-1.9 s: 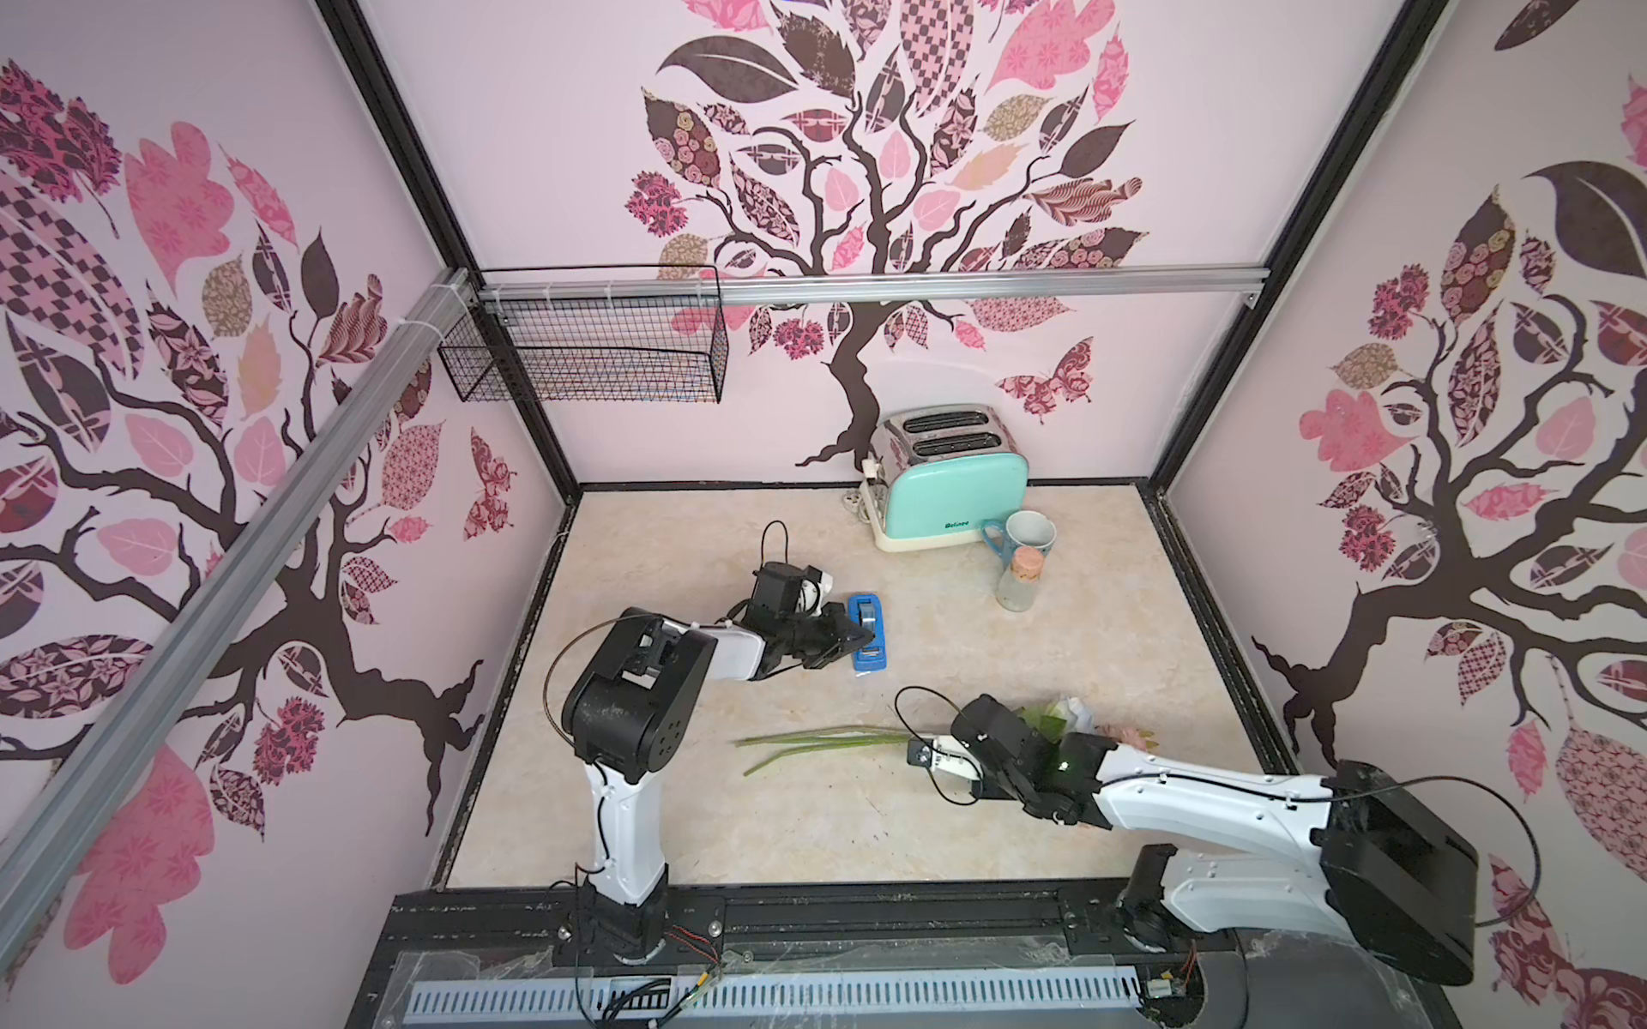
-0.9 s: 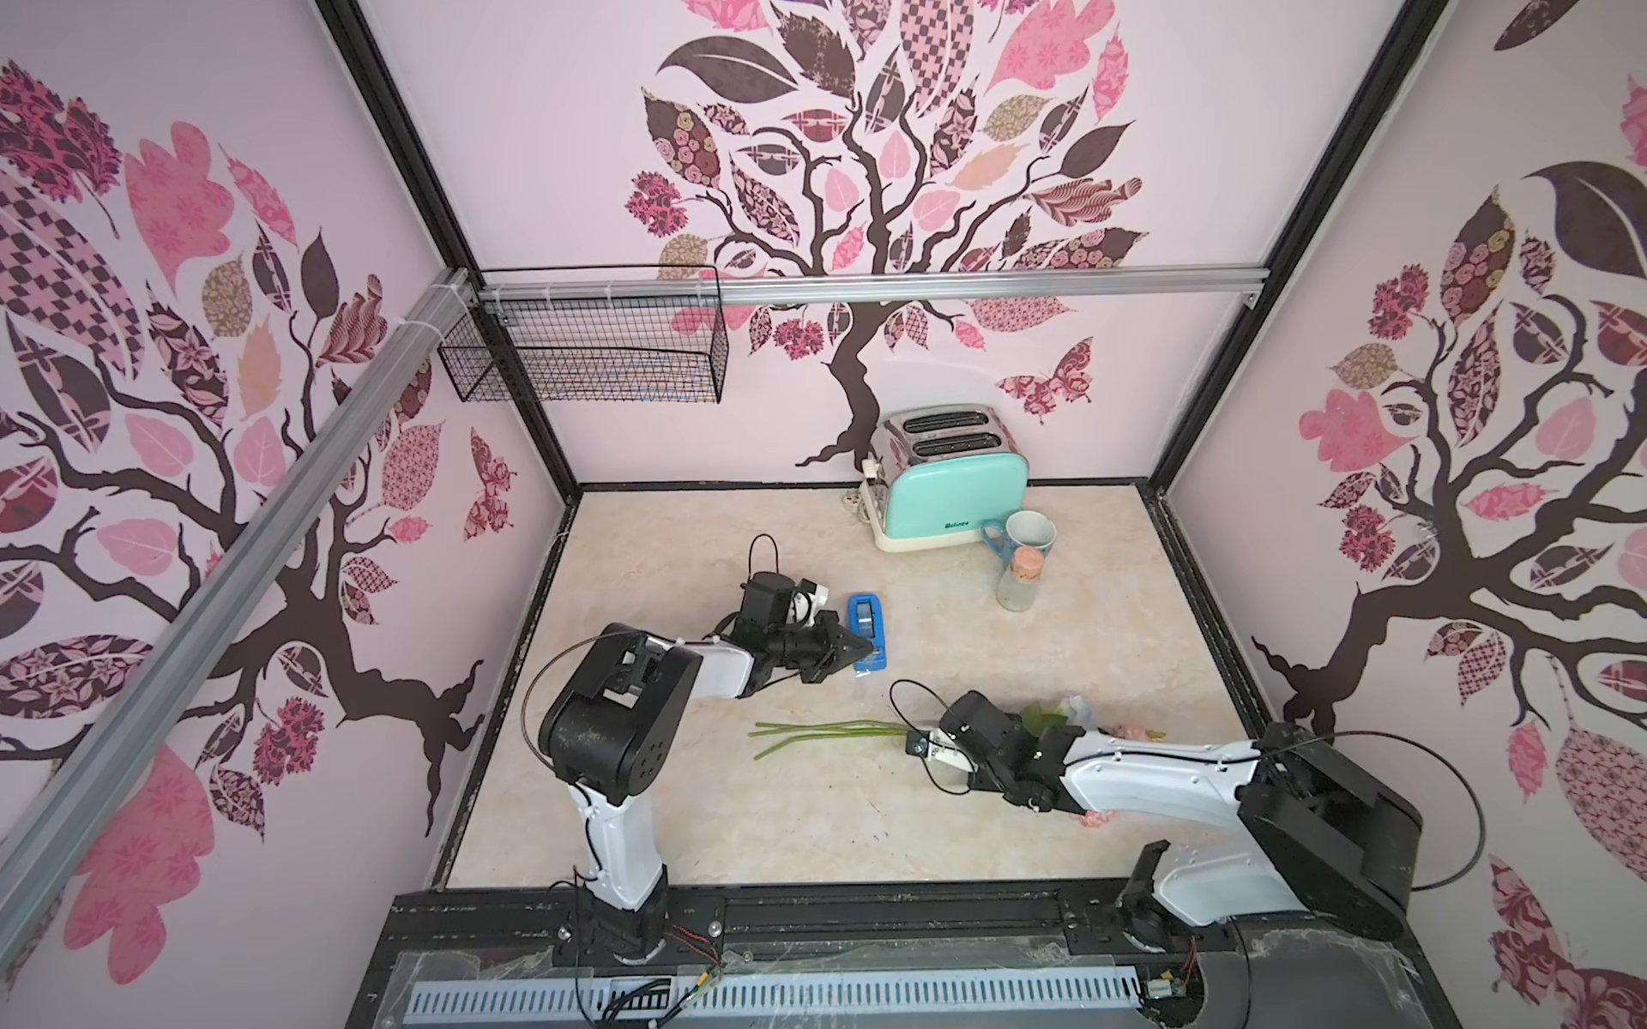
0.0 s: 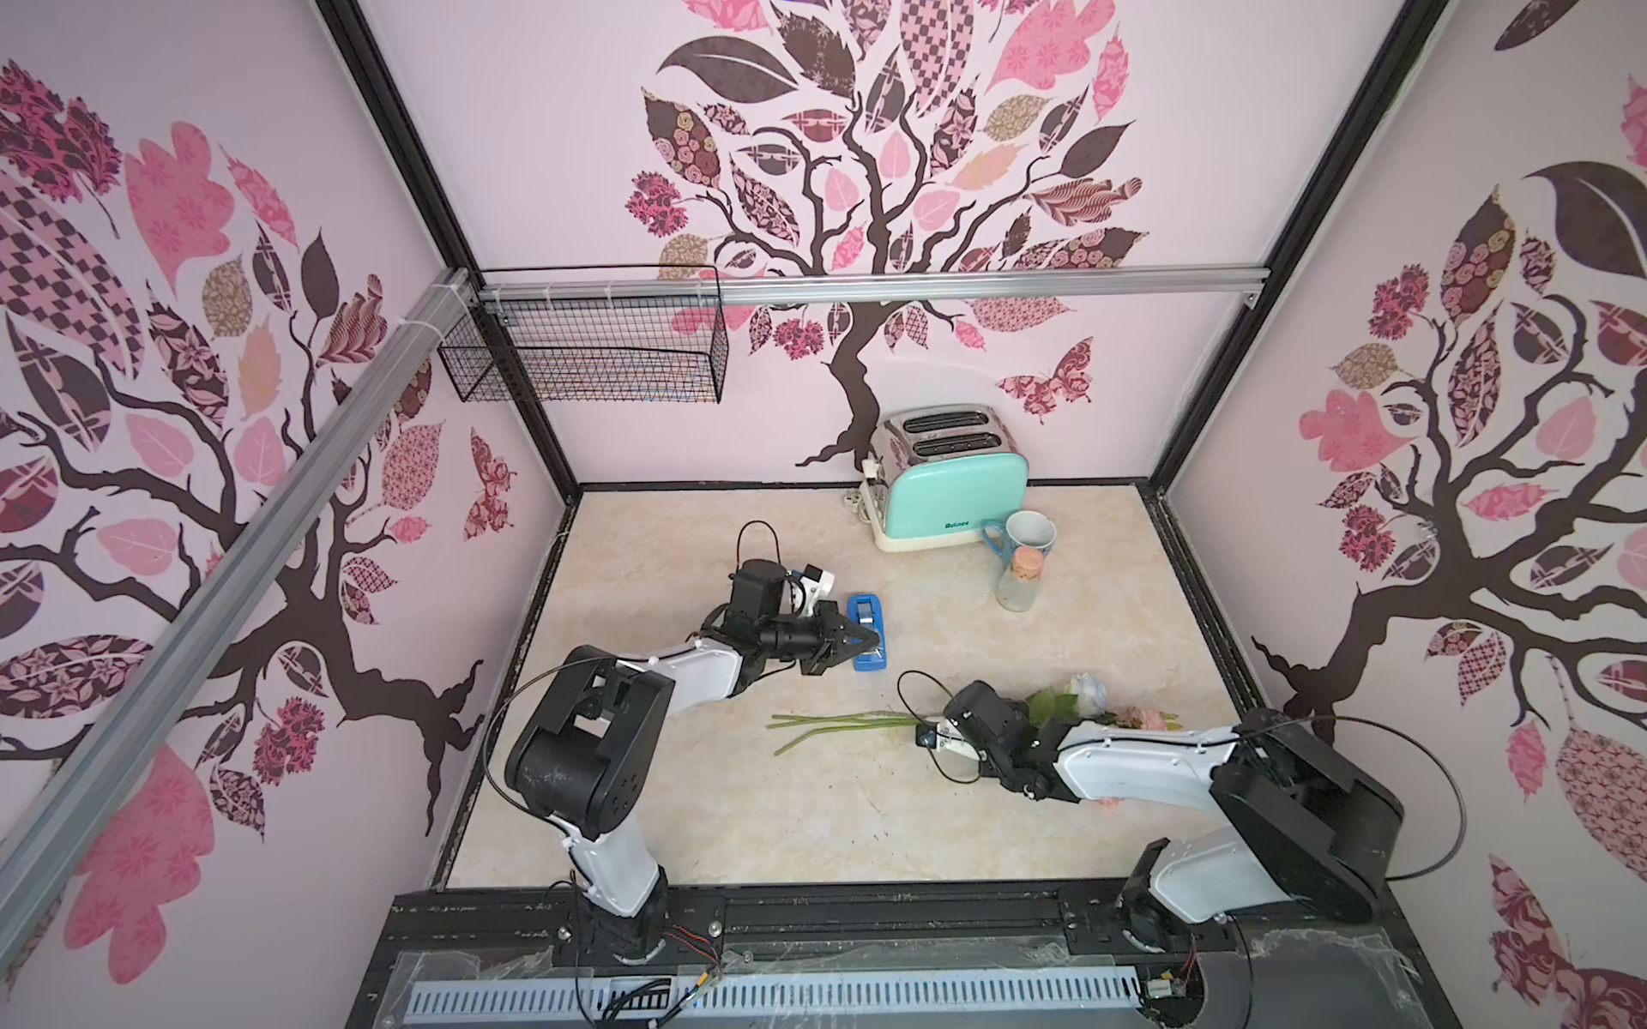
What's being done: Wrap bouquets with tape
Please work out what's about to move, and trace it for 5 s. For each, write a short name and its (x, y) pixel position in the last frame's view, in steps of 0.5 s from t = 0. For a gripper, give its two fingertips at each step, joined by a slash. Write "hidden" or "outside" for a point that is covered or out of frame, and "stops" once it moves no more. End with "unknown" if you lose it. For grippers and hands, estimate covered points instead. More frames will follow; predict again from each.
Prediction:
flower bouquet with green stems: (998, 720) (961, 674) (952, 663) (947, 656) (944, 656) (942, 648) (946, 625) stops
robot's left gripper: (877, 639)/(877, 638) (875, 646)/(876, 645) (875, 672)/(876, 671) (871, 675)/(872, 674) (853, 686)/(870, 676) (814, 647)/(836, 649) (796, 587)/(817, 605) (825, 612)/(836, 638) (831, 621)/(837, 654) (834, 640)/(835, 645) (821, 629)/(822, 632)
robot's right gripper: (993, 723)/(993, 718) (945, 670)/(945, 666) (941, 661)/(941, 657) (935, 650)/(935, 646) (934, 653)/(935, 649) (935, 644)/(936, 640) (930, 626)/(931, 622) (929, 610)/(929, 607) (930, 609)/(930, 607) (930, 611)/(930, 608) (921, 656)/(935, 606)

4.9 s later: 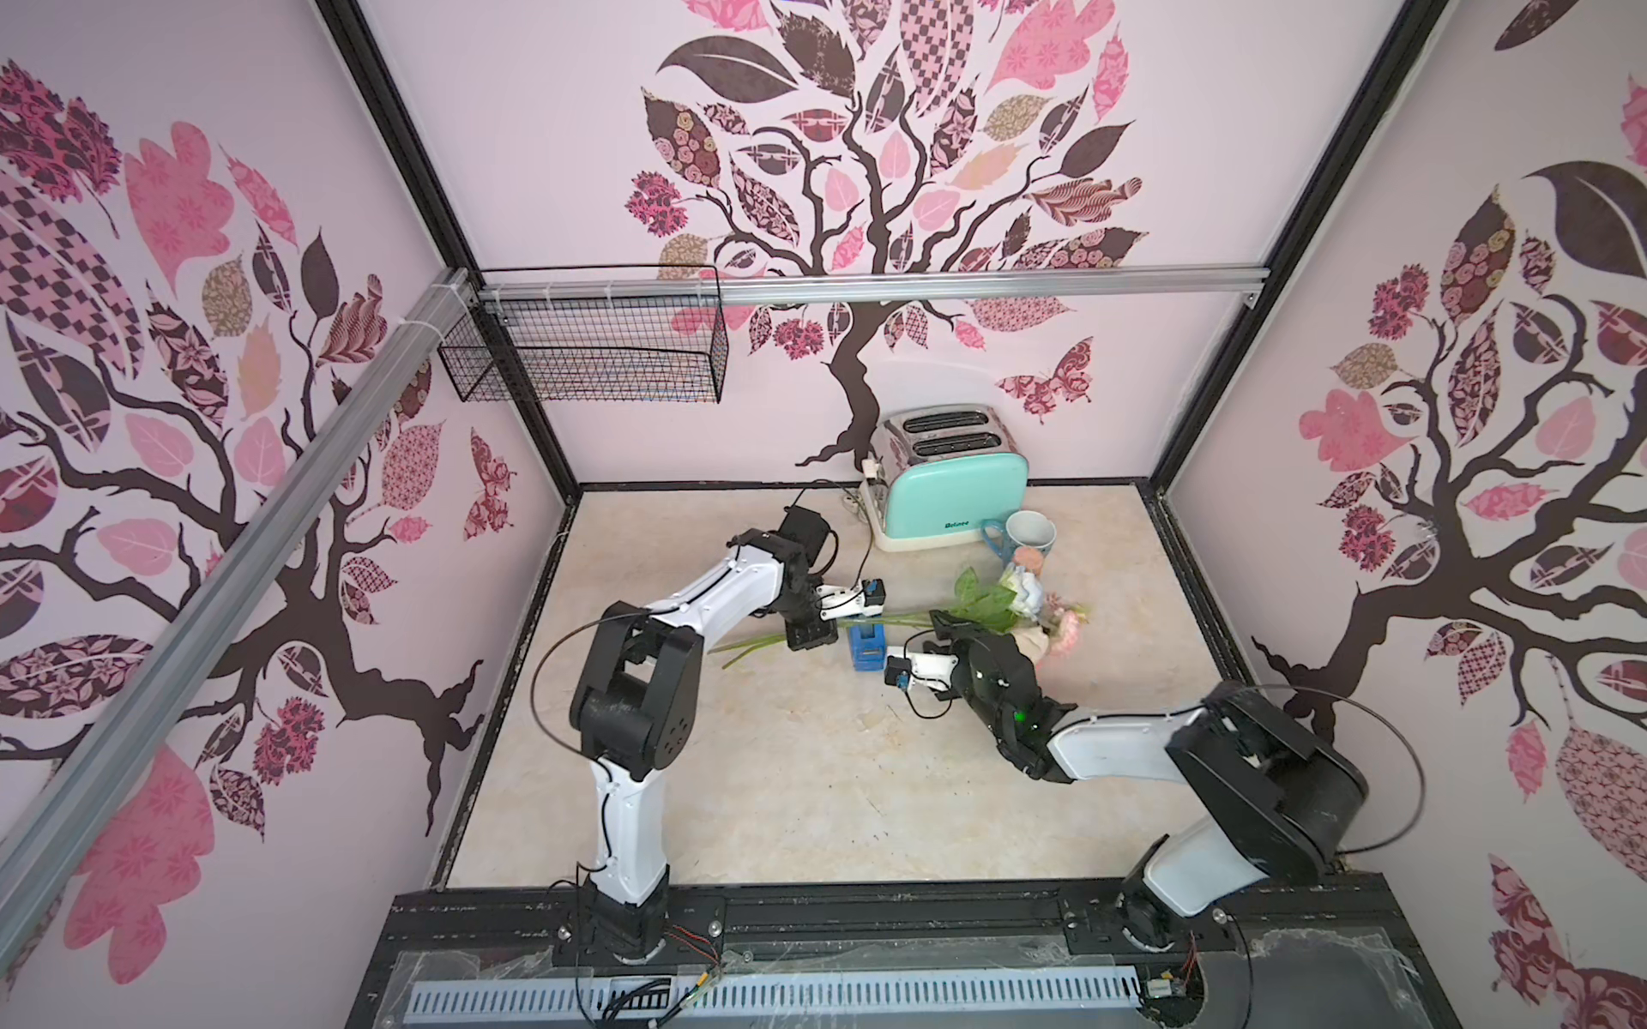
robot's left gripper: (827, 634)/(828, 637) (819, 611)/(820, 614) (819, 606)/(820, 609) (821, 586)/(821, 589) (821, 581)/(821, 584) (811, 566)/(821, 610) (814, 563)/(823, 604) (833, 607)/(838, 636) (836, 587)/(840, 620) (836, 587)/(840, 619) (845, 620)/(845, 623)
robot's right gripper: (926, 643)/(933, 613) (909, 647)/(928, 589) (896, 624)/(906, 589) (887, 639)/(892, 608) (888, 628)/(889, 621) (904, 627)/(904, 624) (910, 618)/(910, 615) (914, 584)/(914, 581) stops

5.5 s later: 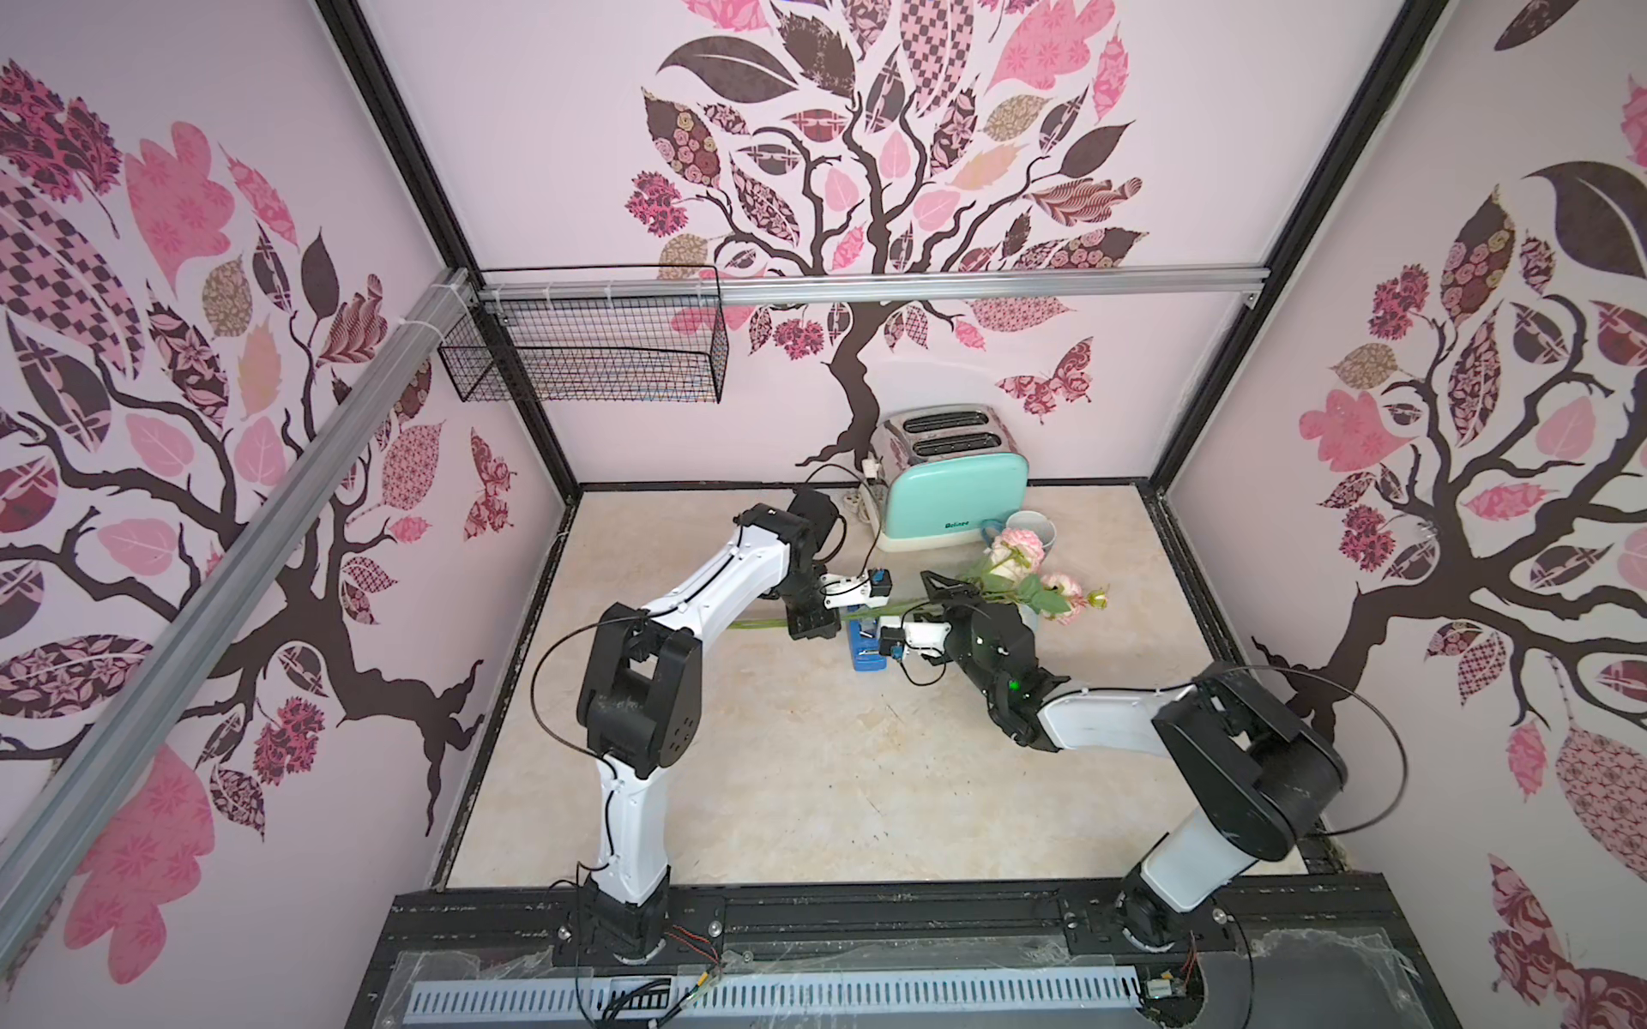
flower bouquet with green stems: (957, 594) (945, 596) (931, 614) (933, 616) (926, 610) (926, 611) (937, 611) (963, 609) (976, 605) (971, 600) (965, 626)
robot's left gripper: (827, 629)/(828, 632) (828, 627)/(828, 630) (832, 610)/(832, 613) (832, 587)/(832, 589) (835, 583)/(835, 586) (832, 587)/(832, 590) (831, 594)/(835, 630) (840, 579)/(852, 630) (834, 620)/(842, 655) (833, 642)/(835, 648) (830, 664)/(831, 668)
robot's right gripper: (915, 610)/(923, 574) (920, 634)/(951, 591) (934, 589)/(979, 568) (920, 575)/(954, 590) (894, 598)/(924, 635) (893, 593)/(898, 603) (894, 599)/(895, 603) (909, 611)/(911, 614) (911, 600)/(912, 601) (903, 604)/(904, 605) (910, 624)/(926, 635)

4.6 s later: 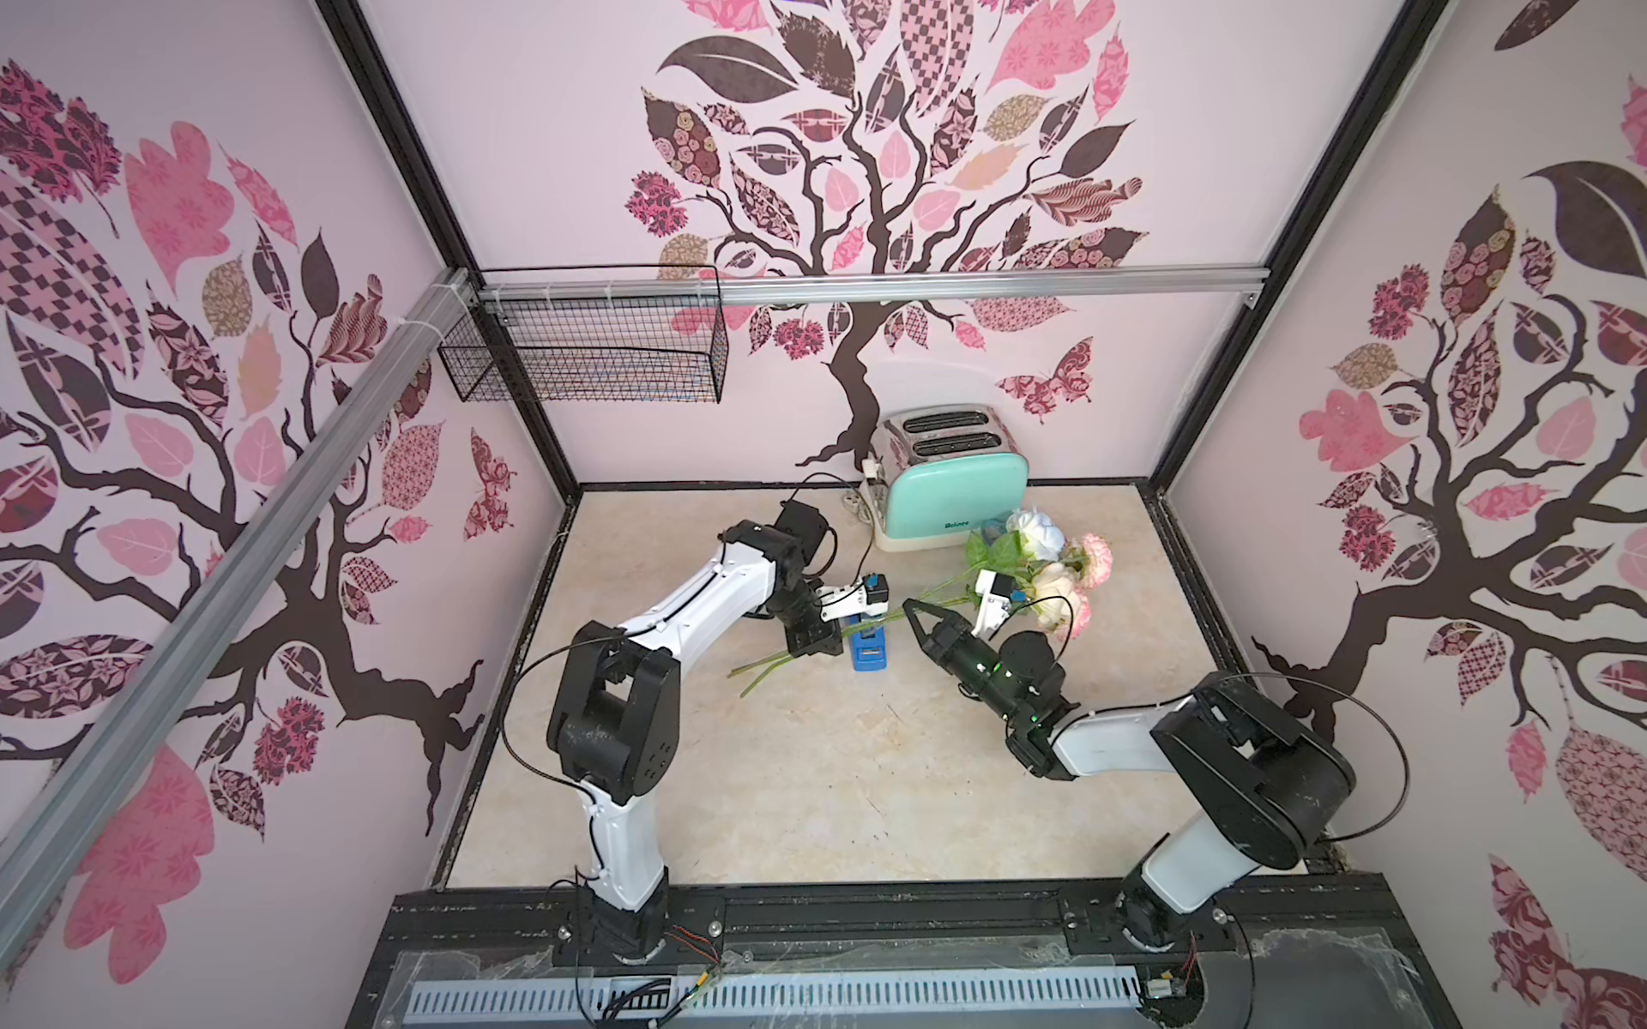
flower bouquet with green stems: (970, 599) (964, 633) (958, 666) (952, 700) (970, 715) (969, 713) (965, 715) (965, 717) (968, 723) (974, 712) (975, 688)
robot's left gripper: (835, 646)/(836, 649) (829, 666)/(830, 669) (833, 676)/(833, 679) (833, 697)/(834, 701) (839, 730)/(839, 733) (834, 736)/(835, 739) (836, 740)/(836, 744) (836, 742)/(836, 745) (835, 745)/(835, 748) (830, 747)/(830, 751) (828, 724)/(828, 728)
robot's right gripper: (904, 604)/(906, 605) (914, 633)/(936, 644) (942, 688)/(968, 697) (912, 631)/(936, 639) (876, 643)/(892, 648) (867, 648)/(880, 655) (867, 660)/(878, 667) (868, 663)/(868, 664) (865, 681)/(866, 681) (884, 607)/(910, 620) (988, 556)/(1024, 529)

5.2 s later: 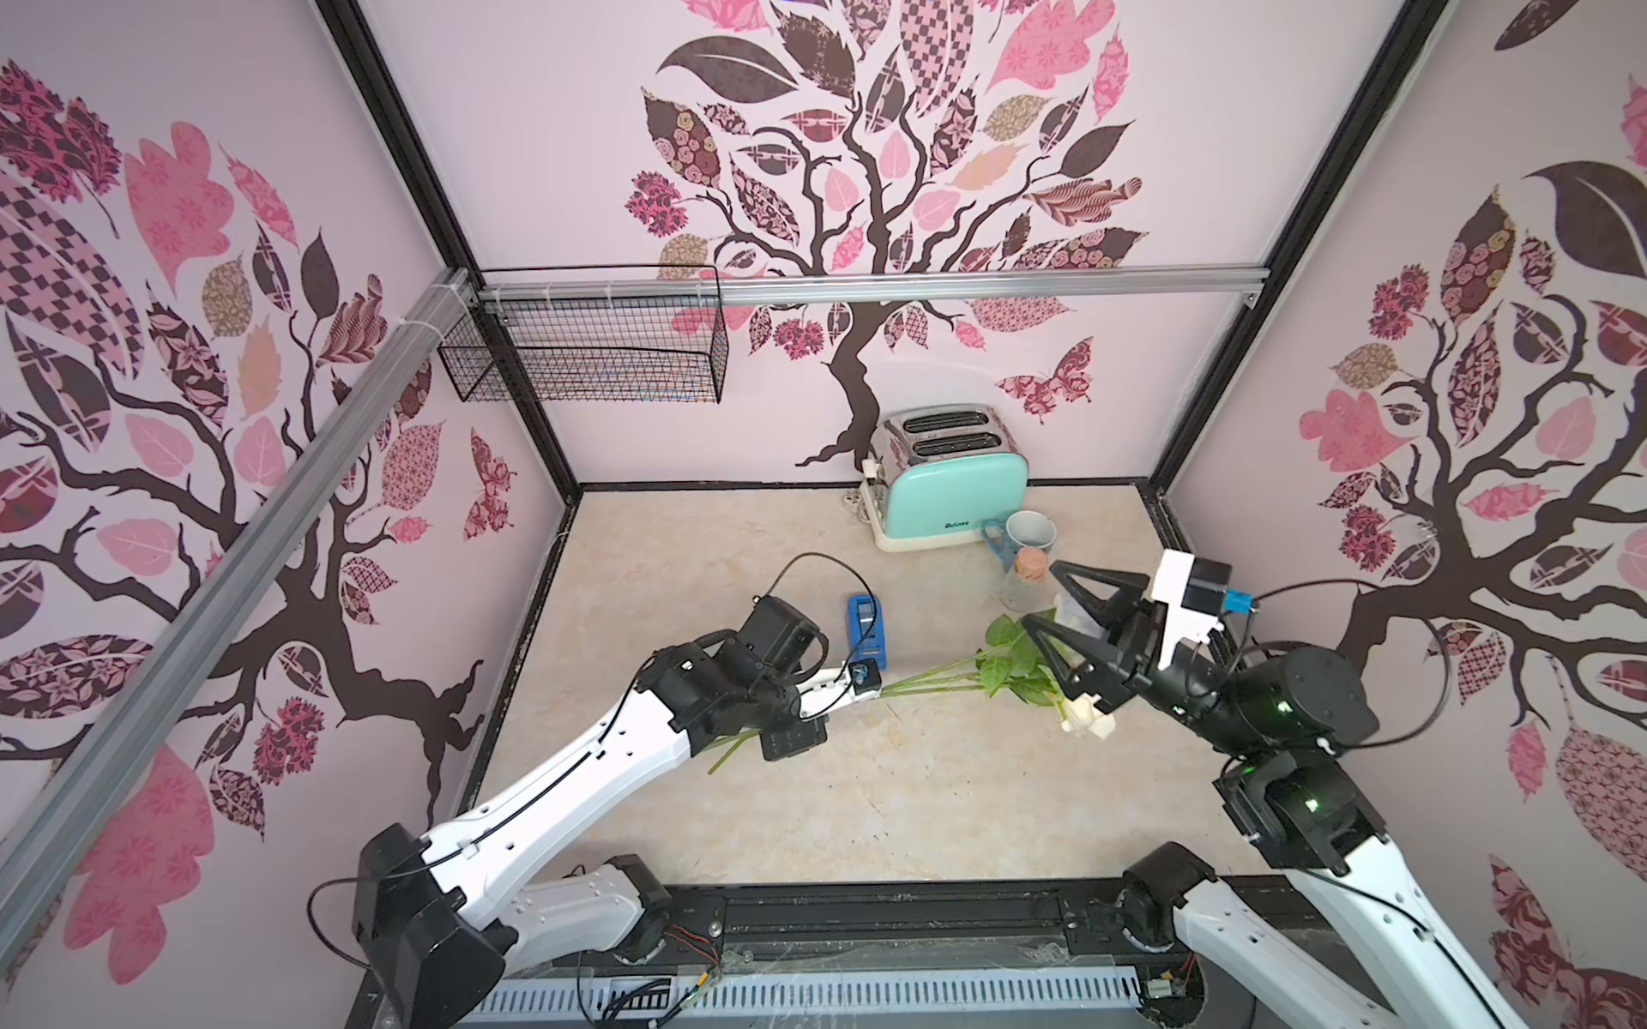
flower bouquet with green stems: (973, 674) (993, 632) (993, 630) (991, 642) (988, 641) (982, 638) (957, 626) (951, 632) (941, 641) (942, 684) (961, 724)
robot's left gripper: (823, 714)/(823, 718) (810, 698)/(811, 703) (805, 702)/(806, 707) (804, 712)/(805, 717) (804, 713)/(805, 717) (802, 709)/(803, 713) (800, 692)/(801, 696) (799, 694)/(801, 698) (799, 697)/(801, 701) (775, 681)/(776, 686) (778, 673)/(778, 677)
robot's right gripper: (1022, 614)/(1048, 566) (967, 712)/(974, 682) (882, 747)/(897, 703) (854, 699)/(871, 659) (844, 717)/(854, 685) (844, 713)/(844, 711) (880, 725)/(880, 724) (864, 654)/(864, 653) (854, 634)/(854, 633) (841, 644)/(850, 634) (847, 654)/(869, 622)

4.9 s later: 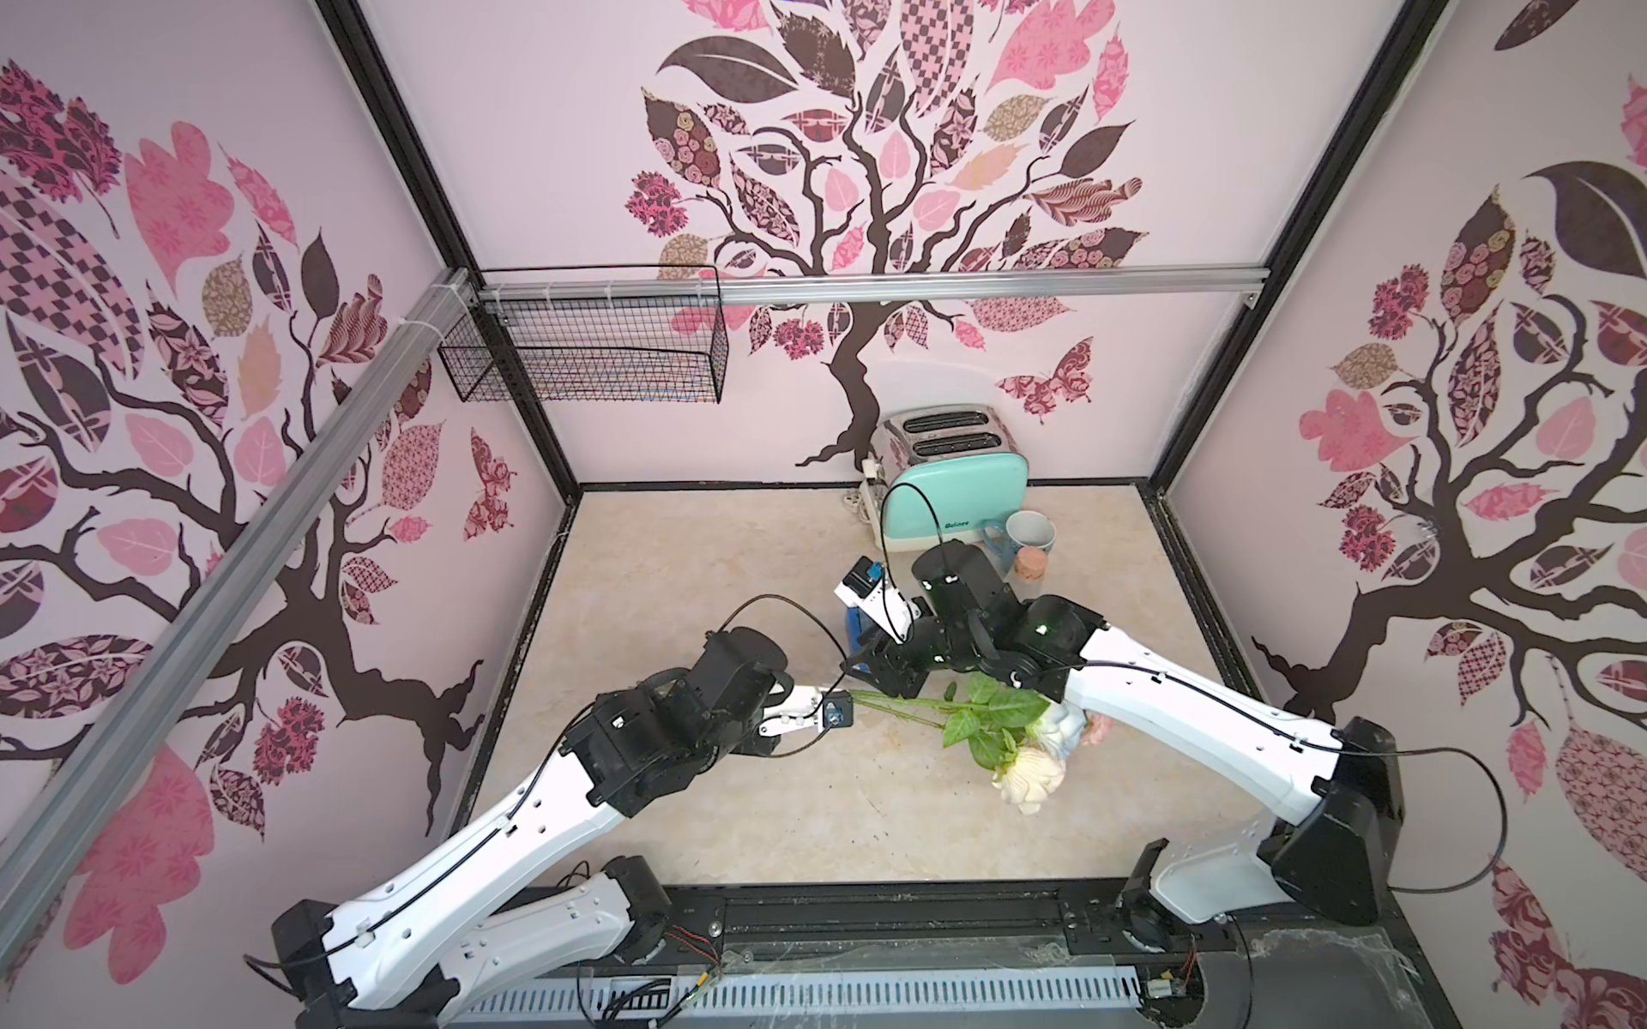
flower bouquet with green stems: (957, 725) (971, 719) (955, 709) (992, 661) (1011, 637) (1029, 620) (1043, 649) (1040, 665) (1040, 666) (1036, 657) (1019, 638)
robot's left gripper: (777, 676)/(777, 680) (784, 673)/(784, 677) (782, 687)/(782, 691) (800, 675)/(800, 679) (820, 693)/(821, 697) (824, 693)/(825, 698) (836, 729)/(837, 734) (839, 749)/(839, 753) stops
robot's right gripper: (843, 668)/(860, 642) (870, 578)/(914, 534) (948, 597)/(989, 546) (933, 836)/(927, 774) (889, 712)/(909, 668) (895, 636)/(907, 620) (876, 602)/(868, 592) (896, 626)/(879, 603) (911, 649)/(885, 615) (906, 654)/(880, 621) (875, 644)/(871, 623)

